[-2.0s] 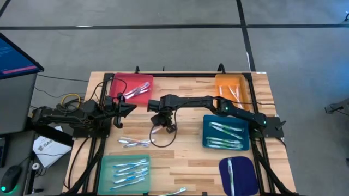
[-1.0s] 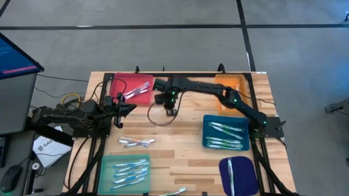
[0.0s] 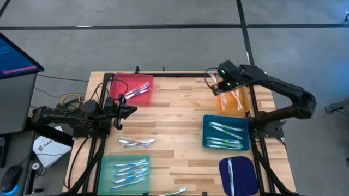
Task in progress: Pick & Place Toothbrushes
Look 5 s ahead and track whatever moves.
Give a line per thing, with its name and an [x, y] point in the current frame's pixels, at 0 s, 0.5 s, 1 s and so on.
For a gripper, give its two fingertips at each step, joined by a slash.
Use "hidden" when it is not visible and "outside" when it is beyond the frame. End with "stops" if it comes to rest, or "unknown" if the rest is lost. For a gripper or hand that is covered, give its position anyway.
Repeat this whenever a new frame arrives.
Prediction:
wrapped orange toothbrush: [218, 85] [222, 92] [224, 95] [226, 95] stops
robot's left gripper: [138, 108]/[138, 108] [138, 109]/[138, 109] [138, 109]/[138, 109] [139, 109]/[139, 109] [139, 109]/[139, 109] [139, 111]/[139, 111] [140, 115]/[140, 115] [139, 119]/[139, 119] [139, 122]/[139, 122] [138, 127]/[138, 127] [138, 127]/[138, 127]
robot's right gripper: [219, 88]/[219, 88] [224, 91]/[224, 91] [220, 93]/[220, 93] [223, 89]/[226, 88] [218, 81]/[225, 79] [194, 80]/[199, 74] [171, 107]/[172, 99] [154, 132]/[152, 124] [142, 137]/[140, 129] [142, 147]/[139, 139] [143, 146]/[141, 138]

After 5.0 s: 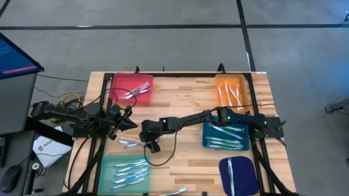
wrapped pink toothbrush: [134, 141] [135, 143] [135, 143] [135, 143] [136, 143] [136, 142] [135, 141] [136, 138] [137, 136] [136, 122] [135, 105]
wrapped purple toothbrush: [139, 144] [139, 145] [137, 146] [135, 147] [134, 148] stops
robot's left gripper: [138, 127]/[138, 127] [140, 128]/[140, 128] [139, 129]/[139, 129] [139, 130]/[139, 130] [139, 130]/[139, 130] [139, 130]/[139, 130] [139, 130]/[139, 130] [139, 130]/[139, 130] [139, 130]/[139, 130] [138, 130]/[138, 130] [132, 136]/[132, 136]
robot's right gripper: [143, 146]/[141, 138] [144, 144]/[143, 140] [144, 143]/[143, 141] [144, 142]/[143, 140] [143, 142]/[143, 140] [142, 142]/[142, 141] [141, 140]/[141, 139] [142, 138]/[141, 137] [142, 135]/[142, 134] [145, 131]/[145, 130] [141, 106]/[141, 106]

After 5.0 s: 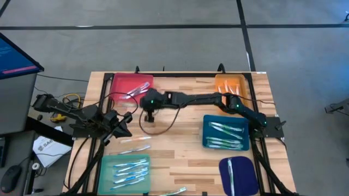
wrapped pink toothbrush: [135, 105] [133, 91] [133, 90] [137, 109] [140, 126] [140, 125] [140, 124] [140, 123] [137, 120] [137, 108] [131, 98]
robot's left gripper: [132, 136]/[132, 136] [131, 136]/[131, 136] [140, 123]/[140, 123] [131, 111]/[131, 111] [130, 123]/[130, 127] [135, 117]/[135, 127] [135, 118]/[135, 128] [135, 123]/[135, 124] [134, 120]/[134, 121] [133, 111]/[133, 112] [121, 97]/[121, 98]
robot's right gripper: [141, 106]/[141, 106] [139, 82]/[139, 82] [144, 90]/[144, 90] [146, 107]/[146, 106] [143, 125]/[143, 124] [145, 123]/[145, 123] [144, 124]/[144, 123] [144, 123]/[144, 122] [144, 125]/[144, 117] [146, 119]/[148, 106] [151, 125]/[152, 111]

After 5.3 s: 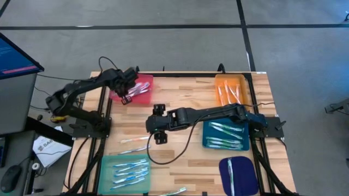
wrapped pink toothbrush: [128, 91] [130, 91] [133, 92] [135, 93] stops
robot's left gripper: [122, 92]/[122, 93] [125, 92]/[125, 92] [128, 96]/[128, 97] [130, 87]/[131, 92] [135, 78]/[139, 86] [147, 93]/[148, 102] [150, 113]/[150, 122] [144, 127]/[144, 136] [139, 127]/[140, 135] [136, 129]/[137, 136] [138, 130]/[138, 137]
robot's right gripper: [152, 130]/[152, 116] [162, 138]/[162, 125] [175, 157]/[171, 141] [174, 156]/[170, 140] [176, 156]/[172, 141] [176, 156]/[172, 141] [176, 157]/[172, 142] [176, 157]/[172, 142] [171, 155]/[168, 141] stops

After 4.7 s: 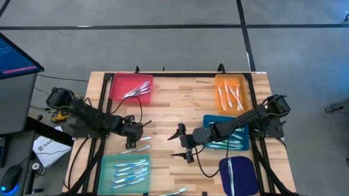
wrapped orange toothbrush: [135, 140] [135, 140] [135, 140] [135, 140] [136, 136] [138, 130] [141, 125] [145, 129] [141, 132] [135, 134] [139, 133]
robot's left gripper: [136, 130]/[136, 138] [139, 125]/[140, 132] [139, 133]/[139, 140] [139, 136]/[138, 143] [140, 132]/[140, 138] [141, 129]/[141, 129] [145, 122]/[145, 122] [149, 128]/[149, 128] [142, 129]/[142, 129] [137, 133]/[137, 133] [139, 132]/[139, 132]
robot's right gripper: [171, 155]/[168, 141] [171, 155]/[168, 141] [171, 155]/[168, 141] [171, 155]/[168, 141] [171, 155]/[168, 141] [170, 153]/[167, 139] [170, 153]/[167, 139] [166, 150]/[163, 135] [162, 126]/[161, 112] [155, 133]/[152, 118] [150, 133]/[149, 117]

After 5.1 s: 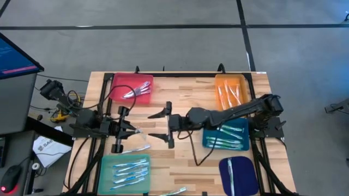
wrapped orange toothbrush: [140, 133] [140, 131] [141, 130] [143, 129] [144, 128] [145, 127] [146, 124] [146, 124] [153, 112] [169, 106] [190, 105]
robot's left gripper: [140, 132]/[140, 132] [140, 131]/[140, 131] [142, 130]/[142, 130] [145, 128]/[145, 128] [145, 128]/[145, 128] [145, 128]/[145, 128] [146, 125]/[146, 126] [145, 120]/[145, 128] [140, 110]/[142, 121] stops
robot's right gripper: [148, 134]/[148, 118] [143, 138]/[143, 122] [143, 135]/[142, 120] [143, 136]/[143, 121] [143, 133]/[143, 124] [143, 129]/[143, 128] [143, 128]/[143, 127] [144, 126]/[144, 126] [152, 115]/[152, 114] [163, 105]/[163, 104] [195, 92]/[196, 92]

